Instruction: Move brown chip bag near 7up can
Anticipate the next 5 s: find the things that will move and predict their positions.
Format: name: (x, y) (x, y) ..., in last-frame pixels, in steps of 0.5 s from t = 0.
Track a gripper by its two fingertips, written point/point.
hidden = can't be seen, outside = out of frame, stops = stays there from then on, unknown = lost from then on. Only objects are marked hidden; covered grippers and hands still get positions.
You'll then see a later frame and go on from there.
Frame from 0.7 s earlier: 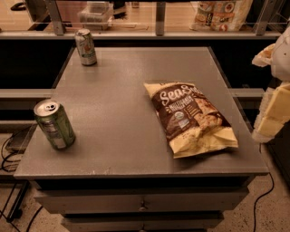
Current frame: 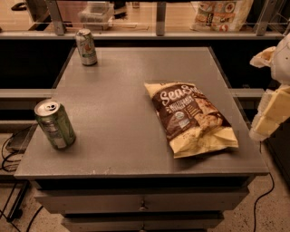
brown chip bag: (190, 119) (190, 119) (190, 119) (190, 118) (185, 116) (178, 105) (169, 95) (159, 84) (145, 78) (133, 74) (122, 72)
robot gripper with yellow fingers: (256, 137)/(251, 63) (238, 136)/(238, 71) (221, 135)/(225, 79) (206, 136)/(212, 90) (199, 133)/(201, 104) (194, 106)/(193, 96) (184, 90)/(183, 86) (171, 79)/(170, 75) (157, 73)/(155, 69) (143, 70)/(142, 67) (131, 69)/(130, 65)

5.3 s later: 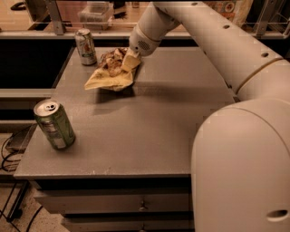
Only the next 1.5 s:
robot gripper with yellow fingers: (123, 68)/(122, 64) (118, 69)/(117, 64) (116, 77)/(118, 60) (115, 85)/(119, 55)

